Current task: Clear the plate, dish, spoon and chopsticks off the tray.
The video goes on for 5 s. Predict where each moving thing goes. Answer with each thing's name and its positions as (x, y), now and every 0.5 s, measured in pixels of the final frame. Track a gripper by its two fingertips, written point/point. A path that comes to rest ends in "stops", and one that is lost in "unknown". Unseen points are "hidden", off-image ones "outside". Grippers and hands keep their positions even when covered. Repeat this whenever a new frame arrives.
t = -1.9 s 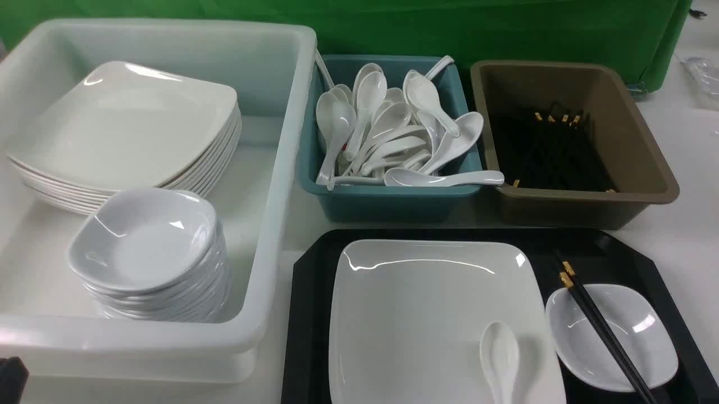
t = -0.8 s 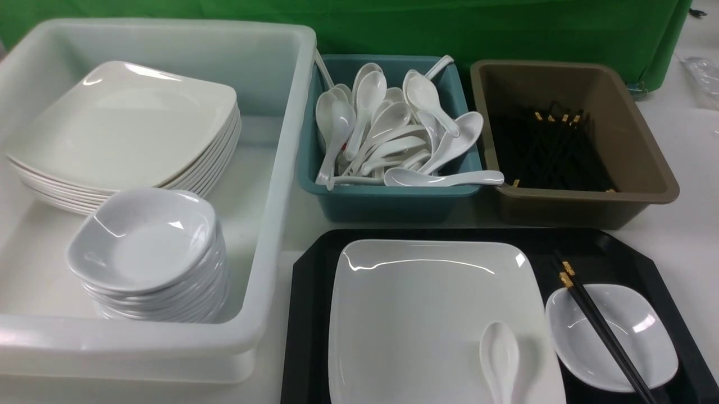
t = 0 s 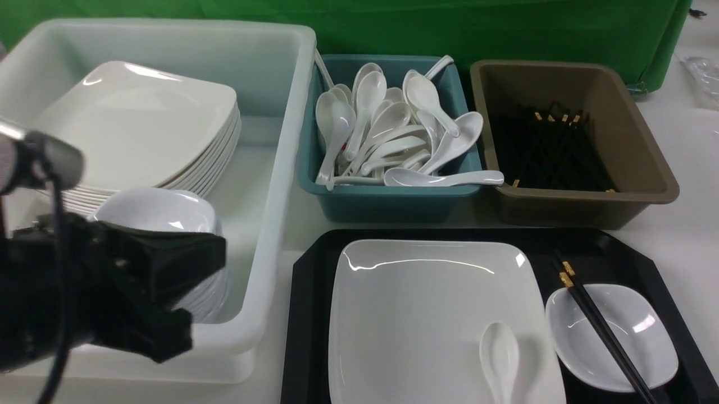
black chopsticks: (608, 334) (608, 334) (608, 334) (608, 334) (615, 336) (600, 194) (578, 107) (557, 150) stops
robot's left gripper: (208, 247)/(209, 248) (256, 276)/(257, 277) (250, 272)/(251, 273) (224, 260)/(226, 261) (225, 264)/(227, 265) (217, 226)/(219, 228) (217, 226)/(219, 227) (218, 254)/(220, 256) (219, 262)/(221, 263) stops
robot's right gripper: outside outside (670, 312)/(693, 304) (588, 334)/(627, 317) (586, 326)/(599, 320) (572, 169)/(582, 166) (569, 39)/(595, 43) (604, 66)/(622, 62) (580, 333)/(598, 308) (566, 384)/(585, 341) (571, 362)/(579, 340)

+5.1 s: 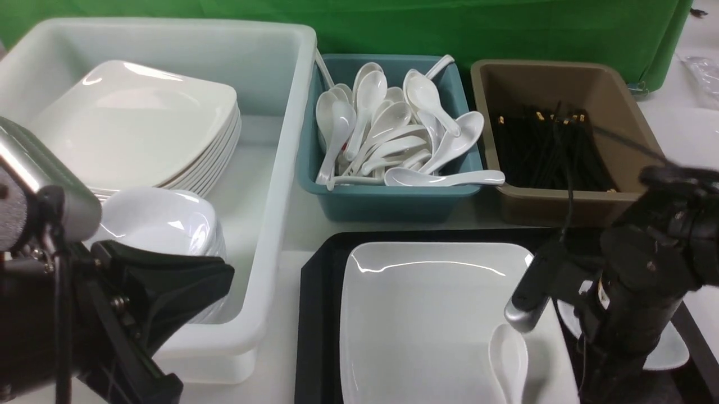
small white dish: (621, 322) (359, 137) (205, 209) (142, 235) stops
white soup spoon: (509, 366) (519, 367) (514, 366) (512, 366) (512, 366) (512, 366) hidden hidden (493, 239) (385, 133) (365, 109)
robot's left gripper: (218, 273)/(219, 274) (4, 260)/(7, 261) outside outside (152, 347)/(154, 348) (416, 383)/(418, 385) (485, 378)/outside (474, 386)/(487, 397) (477, 195)/(488, 204) (369, 66)/(407, 80) (410, 255)/(410, 258)
robot's right gripper: (578, 349)/(584, 335) (322, 151)/(325, 143) (119, 221)/(119, 213) (181, 250)/(189, 184) (488, 239)/(497, 229) (685, 364)/(697, 353) outside outside outside outside outside

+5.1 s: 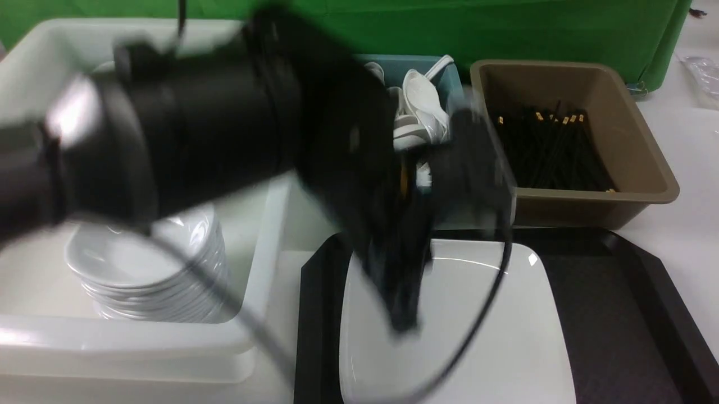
white square plate: (455, 325) (455, 325) (456, 325) (461, 322) (452, 316) (466, 263) (421, 144) (148, 73) (130, 111) (124, 121) (120, 121)
robot's left gripper: (391, 327)/(391, 330) (363, 387)/outside (375, 374)/outside (372, 366)/outside (378, 395)/outside (409, 305)/(409, 310) (330, 176)/(331, 181) (116, 118)/(117, 122) (124, 156)/(125, 159) (107, 115)/(129, 164) (54, 101)/(73, 110)
robot's right gripper: outside outside outside outside outside outside outside (670, 251)/(672, 250) (663, 250)/(666, 248) (653, 264)/(657, 261) (652, 268)/(657, 265)

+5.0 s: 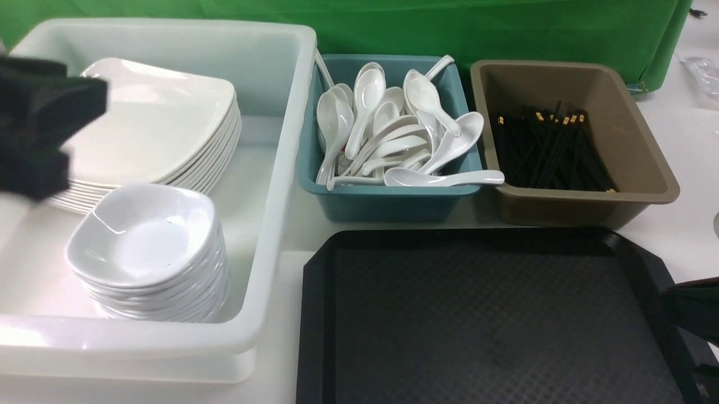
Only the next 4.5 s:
robot's left gripper: (54, 101)/(73, 110) (37, 290)/(39, 291) outside outside outside outside (18, 362)/(20, 362) outside stops
robot's right gripper: (652, 268)/(657, 265) (647, 263)/(655, 259) (683, 240)/(694, 235) outside outside outside outside stops

